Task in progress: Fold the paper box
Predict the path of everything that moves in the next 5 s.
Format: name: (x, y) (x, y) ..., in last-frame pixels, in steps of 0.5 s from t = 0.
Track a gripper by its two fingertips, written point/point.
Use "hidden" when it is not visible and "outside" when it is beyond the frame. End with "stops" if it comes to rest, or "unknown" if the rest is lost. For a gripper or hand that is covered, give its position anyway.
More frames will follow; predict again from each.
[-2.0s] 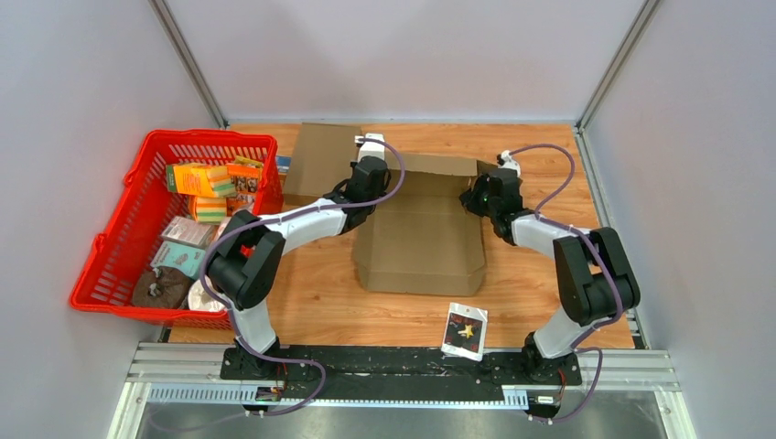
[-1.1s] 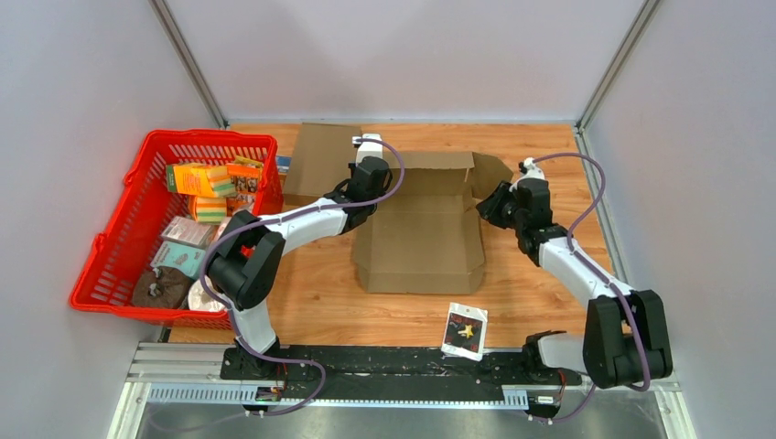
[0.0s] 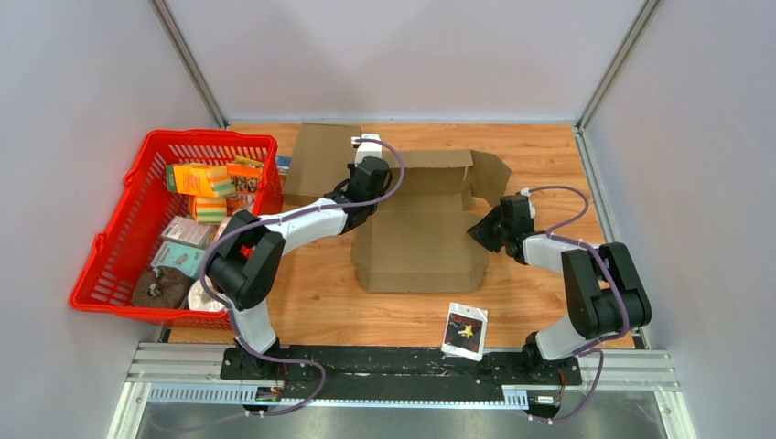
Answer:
brown cardboard folding box: (422, 221) (422, 220) (422, 220) (422, 219) (423, 217) (421, 213) (417, 205) (414, 197) stops
robot's left gripper: (366, 176)/(366, 176) (366, 176)/(366, 176) (366, 176)/(366, 176) (365, 176)/(365, 176) (366, 176)/(366, 176) (353, 179)/(374, 181) (400, 204)/(400, 204) (463, 209)/(463, 209) (460, 224)/(460, 224) stops
robot's right gripper: (470, 231)/(475, 236) (479, 221)/(494, 233) (489, 191)/(500, 195) (488, 193)/(488, 193) (486, 190)/(486, 190) (483, 191)/(483, 191) (479, 191)/(479, 191) (477, 191)/(477, 191) (475, 193)/(475, 193) (458, 195)/(469, 199) (504, 171)/(522, 177)

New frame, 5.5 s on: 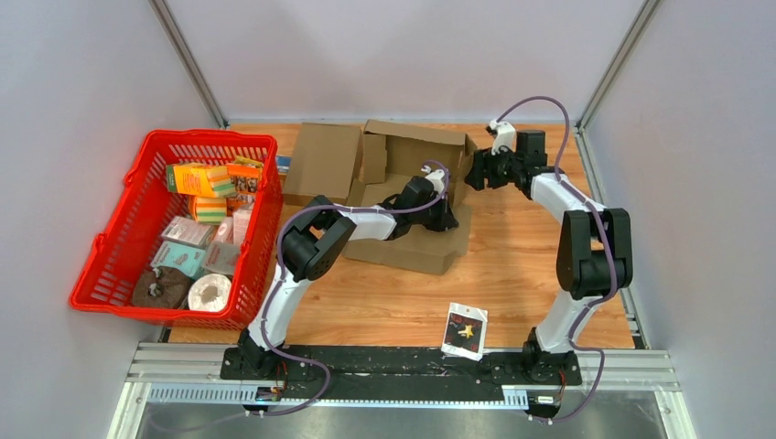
robot's left gripper: (456, 223)/(456, 223) (456, 223)/(456, 223) (455, 221)/(455, 221) (448, 227)/(448, 227) (361, 167)/(371, 168) (341, 172)/(359, 174) (352, 163)/(352, 163) (355, 161)/(355, 161) (356, 165)/(356, 165) (346, 185)/(368, 187) (355, 212)/(375, 217)
robot's right gripper: (467, 180)/(483, 175) (451, 170)/(466, 163) (444, 157)/(452, 154) (446, 155)/(446, 155) (446, 157)/(446, 157) (446, 158)/(446, 158) (445, 159)/(448, 158) (450, 162)/(450, 162) (452, 165)/(452, 165) (441, 180)/(473, 178) (460, 239)/(492, 245)

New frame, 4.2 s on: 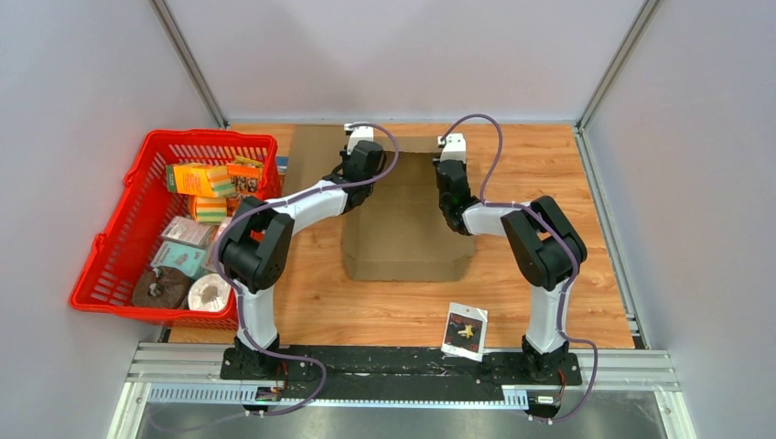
brown cardboard folding box: (409, 209) (407, 209) (406, 209) (404, 205) (409, 193) (436, 185) (417, 206) (420, 231) (421, 226) (421, 213) (413, 201)
robot's left gripper: (354, 168)/(358, 167) (338, 195)/(361, 196) (391, 240)/(410, 255) (410, 259)/(421, 283) (416, 254)/(416, 254) (451, 211)/(451, 211) (433, 170)/(433, 170) (415, 175)/(415, 175) (389, 172)/(400, 152) (349, 178)/(364, 177) (383, 229)/(394, 231)
robot's right gripper: (448, 165)/(456, 164) (456, 189)/(491, 191) (454, 268)/(475, 274) (453, 258)/(453, 258) (461, 251)/(465, 254) (496, 216)/(527, 226) (464, 259)/(493, 253) (460, 221)/(494, 216) (461, 209)/(493, 207) (468, 186)/(506, 184) (454, 166)/(488, 155)

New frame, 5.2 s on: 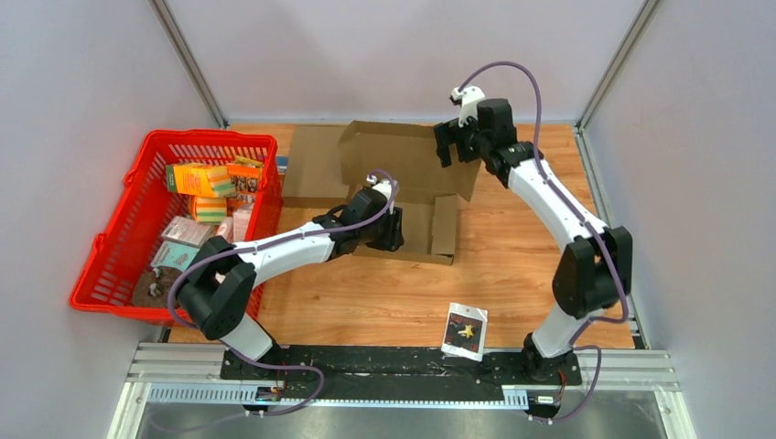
small white packet with dark picture: (464, 331) (464, 331) (464, 331) (464, 331) (464, 331) (464, 331) (464, 331) (464, 331) (464, 330) (460, 320) (446, 291)
robot's left gripper: (390, 238)/(402, 240) (368, 208)/(384, 208) (342, 220)/(356, 221) (343, 225)/(354, 226) (349, 227)/(350, 227) (341, 230)/(357, 231) (364, 238)/(375, 240) (443, 324)/(443, 324) (448, 328)/(448, 328) (440, 324)/(440, 324) (408, 276)/(413, 280)
robot's right gripper: (440, 152)/(471, 139) (494, 145)/(533, 148) (441, 218)/(467, 218) (438, 217)/(452, 216) (445, 222)/(445, 222) (435, 223)/(469, 217) (459, 303)/(494, 307) (461, 314)/(492, 327) (457, 325)/(477, 336) (459, 313)/(461, 315) (454, 286)/(454, 286)

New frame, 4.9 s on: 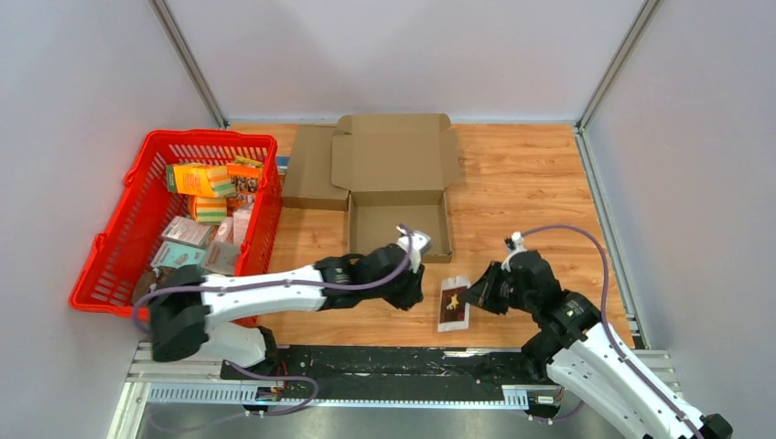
brown cardboard folding box: (396, 190) (396, 190) (396, 190) (396, 190) (397, 191) (398, 193) (399, 191) (403, 185) (404, 193) (407, 200) (411, 201)
small white packet with dark picture: (453, 303) (402, 213) (390, 225) (390, 228) (391, 228) (391, 229) (390, 227) (393, 228) (395, 244) (398, 252) (402, 251)
robot's left gripper: (416, 293)/(421, 295) (351, 244)/(358, 246) (338, 216)/(358, 217) (313, 140)/(328, 138) (326, 147)/(343, 145) (329, 149)/(345, 146) (352, 145)/(352, 145) (356, 135)/(356, 135) (352, 150)/(352, 150) (353, 151)/(358, 151) (360, 153)/(360, 153)
robot's right gripper: (459, 298)/(459, 298) (405, 205)/(405, 205) (393, 212)/(402, 215) (440, 153)/(465, 158) (442, 145)/(465, 152) (443, 144)/(459, 148) (452, 137)/(454, 138) (461, 128)/(461, 128) (456, 148)/(456, 148) (464, 156)/(464, 156) (467, 158)/(467, 158)

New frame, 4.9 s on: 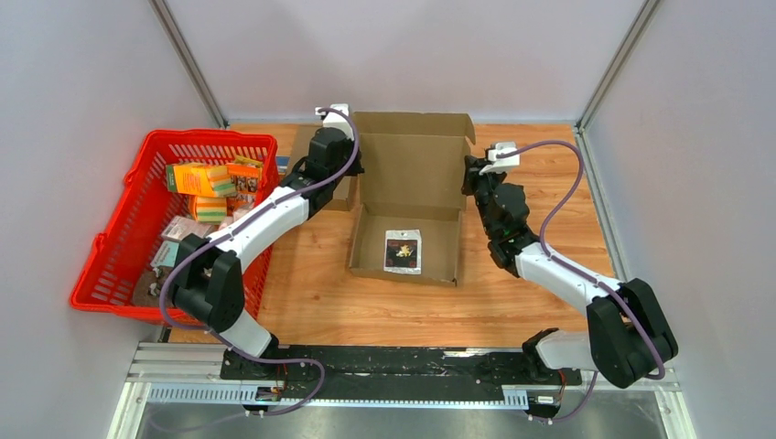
brown cardboard folding box: (411, 201) (411, 203) (412, 196) (411, 176) (409, 177) (405, 195) (404, 208) (403, 218) (403, 228) (400, 235) (399, 238)
small white packet with dark picture: (403, 251) (401, 253) (402, 246) (404, 227) (401, 227) (395, 239) (393, 245) stops
robot's left gripper: (360, 153)/(360, 153) (361, 158)/(361, 158) (362, 157)/(362, 157) (356, 135)/(356, 135) (364, 141)/(364, 141) (360, 161)/(360, 161) (361, 167)/(361, 167) (358, 179)/(358, 179) (358, 198)/(358, 198) (356, 207)/(356, 207) (353, 212)/(354, 212)
robot's right gripper: (466, 157)/(466, 157) (458, 156)/(474, 156) (461, 162)/(471, 162) (461, 148)/(461, 148) (465, 143)/(465, 143) (460, 167)/(460, 167) (458, 183)/(458, 183) (451, 197)/(451, 197) (421, 234)/(458, 232) (439, 280)/(472, 274) (369, 207)/(403, 193)

